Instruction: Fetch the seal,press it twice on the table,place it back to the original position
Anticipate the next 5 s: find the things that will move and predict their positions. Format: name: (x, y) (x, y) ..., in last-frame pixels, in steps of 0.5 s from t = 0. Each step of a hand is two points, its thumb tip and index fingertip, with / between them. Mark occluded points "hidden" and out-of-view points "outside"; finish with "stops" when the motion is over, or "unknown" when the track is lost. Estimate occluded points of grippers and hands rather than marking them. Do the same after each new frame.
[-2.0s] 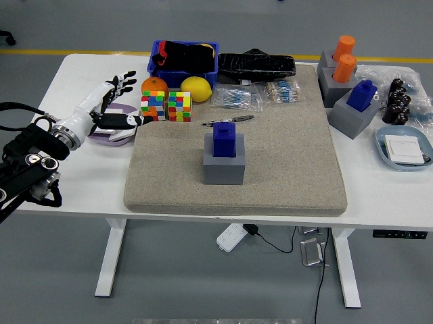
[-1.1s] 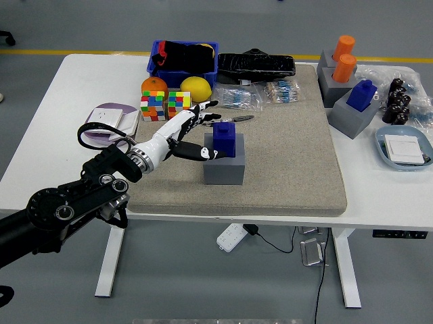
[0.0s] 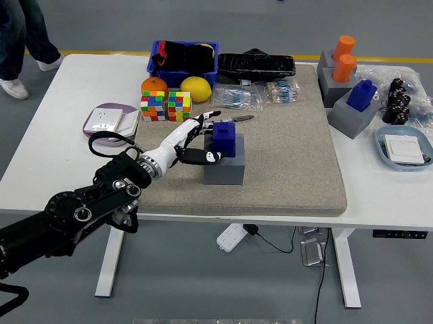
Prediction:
blue square seal: (224, 139) (224, 140) (223, 135) (214, 114) (173, 114) (154, 130) (149, 142) (150, 146) (159, 132) (191, 120) (222, 130)
white and black robot hand: (225, 155)/(221, 113) (225, 153)/(219, 111) (225, 144)/(218, 105) (216, 124)/(205, 84) (176, 124)/(161, 86) (159, 140)/(141, 105) (154, 150)/(137, 117) (156, 155)/(138, 124) (165, 141)/(149, 107) (195, 130)/(184, 92) (224, 141)/(218, 101)

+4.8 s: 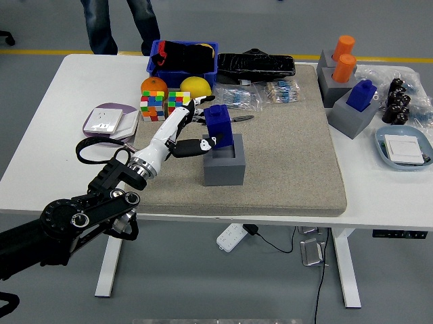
blue square seal: (219, 126) (227, 136) (227, 135) (224, 137) stops
white and black robot hand: (221, 137)/(214, 97) (228, 146)/(224, 107) (228, 146)/(225, 107) (227, 147)/(224, 109) (225, 149)/(223, 111) (225, 150)/(224, 112) (226, 148)/(226, 110) (227, 149)/(228, 110) (228, 149)/(230, 110) stops

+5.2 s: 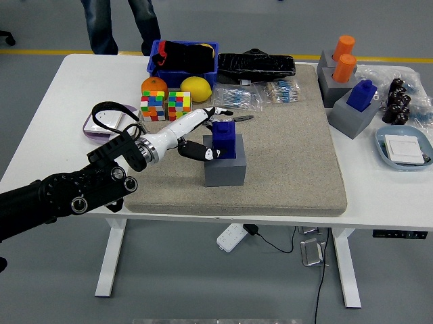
white and black robot hand: (225, 152)/(233, 113) (226, 152)/(232, 113) (225, 152)/(231, 112) (226, 148)/(229, 107) (218, 115)/(211, 85) (146, 45)/(137, 36) (98, 59)/(83, 45) (72, 62)/(54, 47) (62, 55)/(43, 40) (60, 53)/(42, 38) (55, 55)/(38, 40)

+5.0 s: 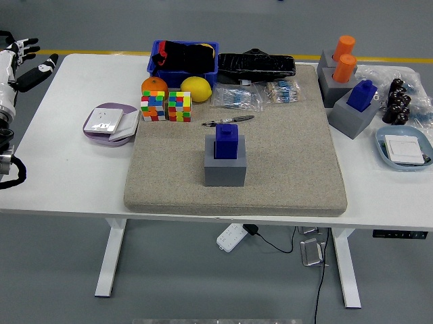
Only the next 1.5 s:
white and black robot hand: (55, 55)/(38, 40) (53, 61)/(36, 46) (52, 68)/(35, 53) (43, 66)/(26, 51)

